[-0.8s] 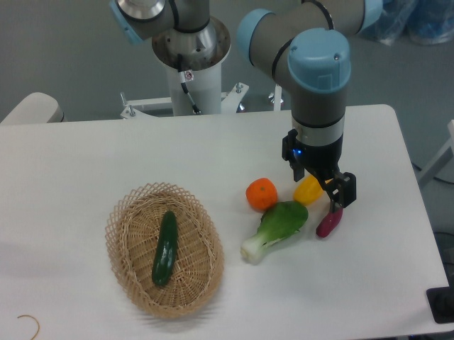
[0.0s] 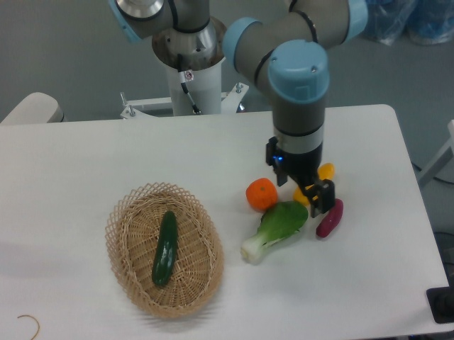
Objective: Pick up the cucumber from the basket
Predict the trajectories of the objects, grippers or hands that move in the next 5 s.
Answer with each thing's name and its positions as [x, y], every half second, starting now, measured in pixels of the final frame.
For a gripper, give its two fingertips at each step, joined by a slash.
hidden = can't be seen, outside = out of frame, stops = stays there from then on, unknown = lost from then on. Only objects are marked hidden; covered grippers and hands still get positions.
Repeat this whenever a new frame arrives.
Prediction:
dark green cucumber: [165, 249] [165, 249] [165, 249] [165, 249] [165, 249] [165, 249] [168, 250] [171, 256] [198, 259] [246, 259] [289, 230]
gripper: [316, 213]/[285, 184] [258, 229]/[221, 207] [221, 235]/[182, 222] [198, 251]/[161, 242] [184, 253]/[148, 242] [187, 254]/[152, 244] [182, 255]/[160, 249] [178, 255]/[164, 251] [186, 274]/[170, 270] [249, 263]/[233, 258] [308, 234]/[293, 226]

